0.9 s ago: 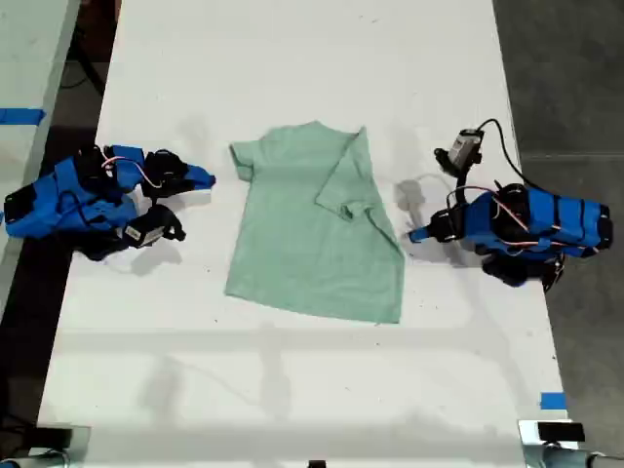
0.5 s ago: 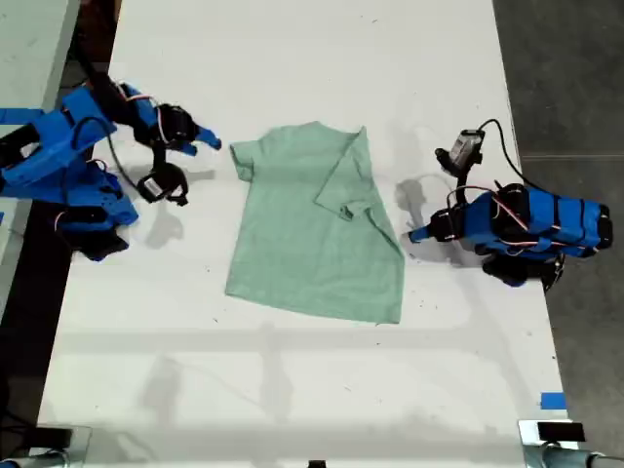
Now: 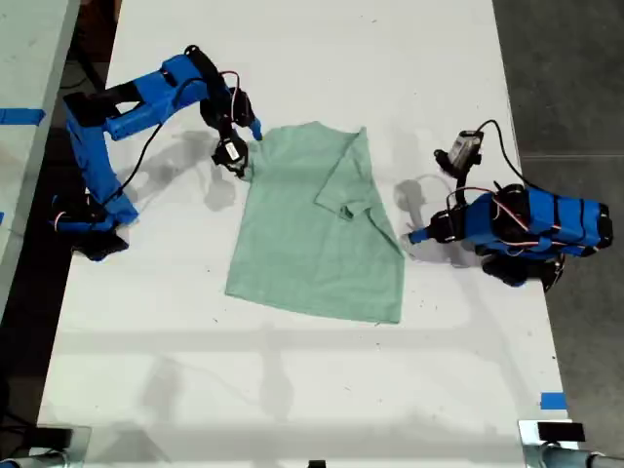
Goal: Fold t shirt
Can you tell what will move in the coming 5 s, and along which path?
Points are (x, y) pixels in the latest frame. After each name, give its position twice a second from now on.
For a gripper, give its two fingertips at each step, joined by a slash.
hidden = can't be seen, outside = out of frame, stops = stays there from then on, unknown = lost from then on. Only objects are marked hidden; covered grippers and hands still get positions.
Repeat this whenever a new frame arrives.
mint green t-shirt: (314, 226) (309, 224) (300, 220) stops
robot's left gripper: (251, 125)/(264, 123) (239, 147)/(243, 146) (213, 115)/(213, 115) (271, 121)/(271, 121) (306, 147)/(326, 143) (218, 98)/(218, 98) (213, 205)/(213, 205) (219, 210)/(223, 205) stops

